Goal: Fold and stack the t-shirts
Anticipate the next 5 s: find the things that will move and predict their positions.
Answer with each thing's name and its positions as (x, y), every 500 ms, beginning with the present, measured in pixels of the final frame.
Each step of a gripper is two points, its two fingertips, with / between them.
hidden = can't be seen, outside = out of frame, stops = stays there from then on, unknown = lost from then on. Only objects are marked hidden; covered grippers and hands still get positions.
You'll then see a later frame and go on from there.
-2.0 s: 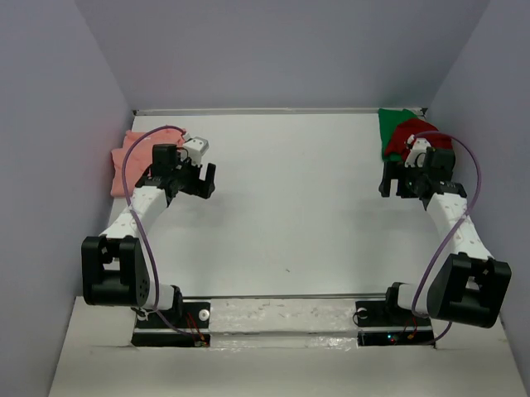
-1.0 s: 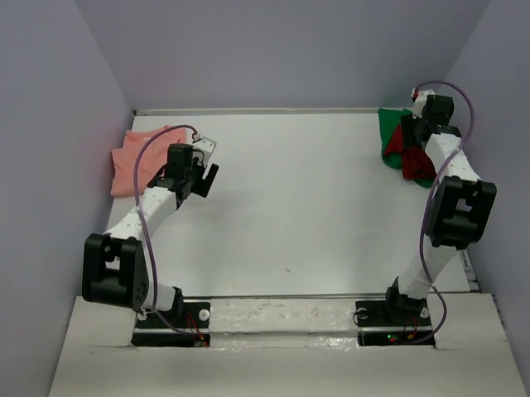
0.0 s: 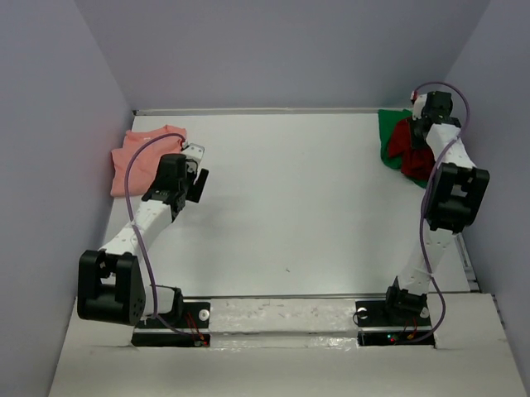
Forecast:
red t-shirt: (416, 148) (407, 93) (294, 208) (288, 214) (283, 220) (277, 223) (289, 208) (312, 186) (320, 185) stops
left gripper: (205, 170)/(184, 165) (202, 170)/(180, 165) (198, 169)/(176, 165) (204, 173)/(183, 168) (211, 178)/(190, 172) (212, 179)/(192, 173) (211, 178)/(192, 173) (212, 178)/(192, 172) (212, 178)/(192, 172) (234, 176)/(215, 166) (270, 173)/(254, 160)
right gripper: (417, 146)/(421, 146) (433, 100)/(437, 102) (318, 173)/(346, 172) (307, 193)/(330, 199) (296, 213)/(314, 227) (290, 220)/(303, 232) (319, 191)/(323, 195) (343, 153)/(350, 159) (337, 154)/(353, 169) (341, 167)/(360, 188) (355, 190)/(370, 213)

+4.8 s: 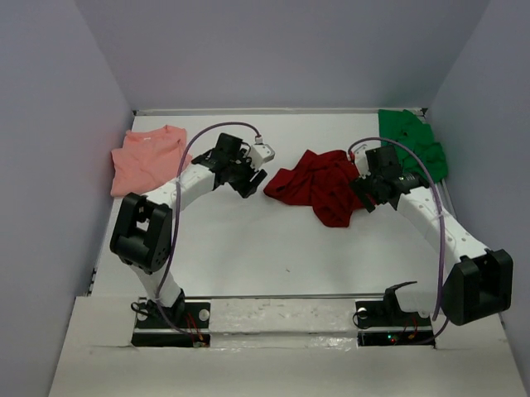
red t-shirt: (324, 184) (324, 184) (324, 184) (324, 184) (324, 184) (308, 183) (290, 183) (282, 185) (277, 186) stops
left gripper: (264, 171)/(248, 158) (278, 176)/(263, 162) (291, 181)/(275, 166) (293, 181)/(281, 169) (289, 177)/(283, 172) (263, 172)/(260, 169) (240, 174)/(236, 171) (229, 178)/(226, 176) (225, 181)/(221, 178) stops
right gripper: (354, 189)/(371, 211) (355, 193)/(369, 217) (353, 194)/(367, 218) (351, 196)/(365, 220) (350, 197)/(364, 221) (348, 194)/(363, 218) (340, 178)/(353, 202) (315, 167)/(327, 190) (292, 170)/(306, 191) (281, 169)/(297, 191) (274, 170)/(291, 191)

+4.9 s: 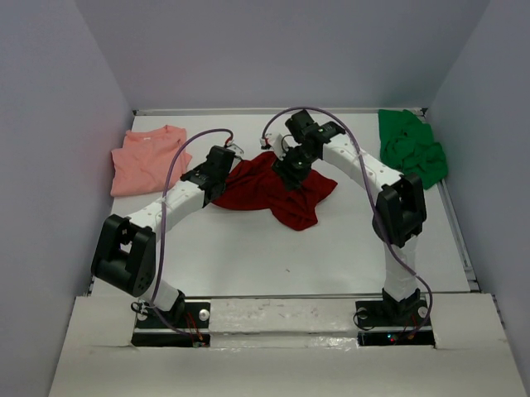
red t-shirt: (276, 187) (276, 187) (276, 187) (275, 186) (278, 184) (288, 182) stops
left gripper: (224, 182)/(221, 179) (224, 182)/(221, 179) (224, 182)/(221, 179) (223, 183)/(220, 180) (220, 184)/(217, 181) (216, 184)/(213, 182) (213, 184)/(210, 181) (210, 183)/(207, 181) stops
right gripper: (274, 169)/(291, 189) (276, 177)/(294, 195) (285, 185)/(298, 196) (305, 180)/(309, 184) (328, 166)/(332, 168) (342, 154)/(346, 156) (341, 144)/(350, 152) (338, 134)/(354, 149) (340, 131)/(360, 153) (344, 162)/(363, 189) (338, 198)/(353, 225)

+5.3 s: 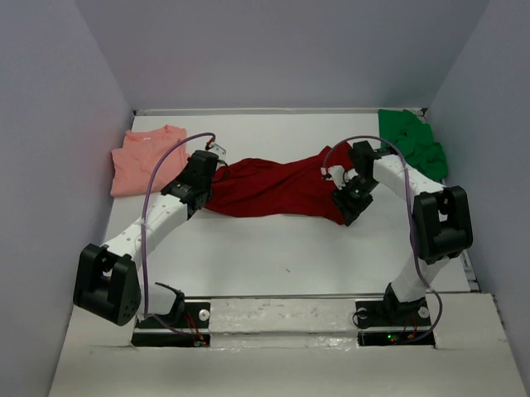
red t-shirt: (287, 186) (287, 186) (287, 186) (278, 184) (267, 178) (278, 174) (281, 178) stops
left gripper: (207, 182)/(204, 179) (207, 182)/(204, 179) (207, 181)/(203, 179) (203, 177)/(200, 174) (182, 134)/(178, 131) (200, 137)/(197, 135) (178, 134)/(157, 130) (198, 175)/(178, 162) (215, 214)/(191, 196) (222, 227)/(195, 210) (226, 223)/(203, 209)
right gripper: (333, 198)/(348, 225) (329, 199)/(344, 225) (337, 210)/(344, 223) (350, 197)/(354, 200) (370, 155)/(373, 159) (353, 129)/(356, 133) (353, 135)/(357, 139) (354, 144)/(357, 148) (354, 149)/(357, 153) (353, 151)/(356, 155) (352, 155)/(355, 159)

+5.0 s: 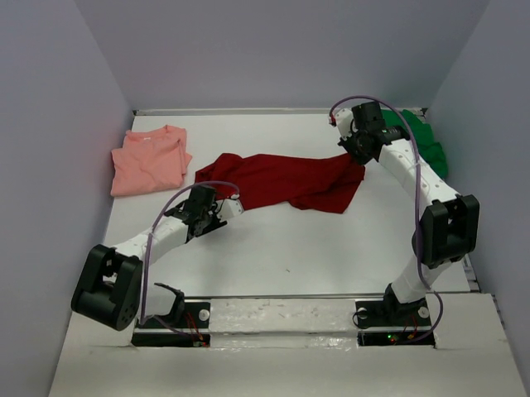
red t-shirt: (281, 182) (281, 182) (282, 181) (288, 181) (287, 188) (283, 195) (284, 195) (287, 192) (285, 186) stops
left gripper: (226, 223)/(203, 209) (215, 215)/(207, 211) (210, 201)/(207, 198) (201, 169)/(198, 166) (182, 162)/(179, 159) (194, 172)/(191, 169) (204, 177)/(201, 175) (214, 176)/(211, 174) (214, 161)/(208, 159) (200, 159)/(177, 151) (213, 170)/(190, 157)
right gripper: (352, 155)/(355, 159) (352, 155)/(355, 159) (353, 154)/(357, 158) (365, 150)/(369, 154) (390, 154)/(394, 158) (379, 154)/(383, 158) (360, 151)/(364, 155) (349, 136)/(352, 140) (334, 122)/(350, 143) (338, 122)/(354, 145) (340, 125)/(357, 149)

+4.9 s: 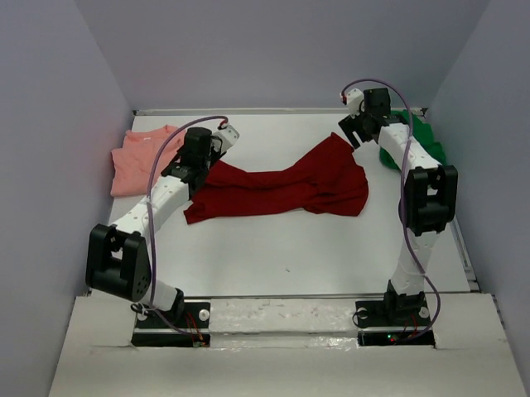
left gripper: (210, 167)/(187, 156) (224, 179)/(203, 165) (228, 183)/(210, 168) (225, 180)/(212, 170) (223, 178)/(215, 172) stops
right gripper: (340, 124)/(357, 148) (340, 129)/(358, 153) (340, 129)/(358, 153) (340, 131)/(358, 155) (340, 133)/(358, 156) (340, 137)/(357, 160) (337, 133)/(354, 156) (332, 126)/(348, 149) (330, 131)/(343, 153) (333, 134)/(343, 150) (339, 142)/(343, 148)

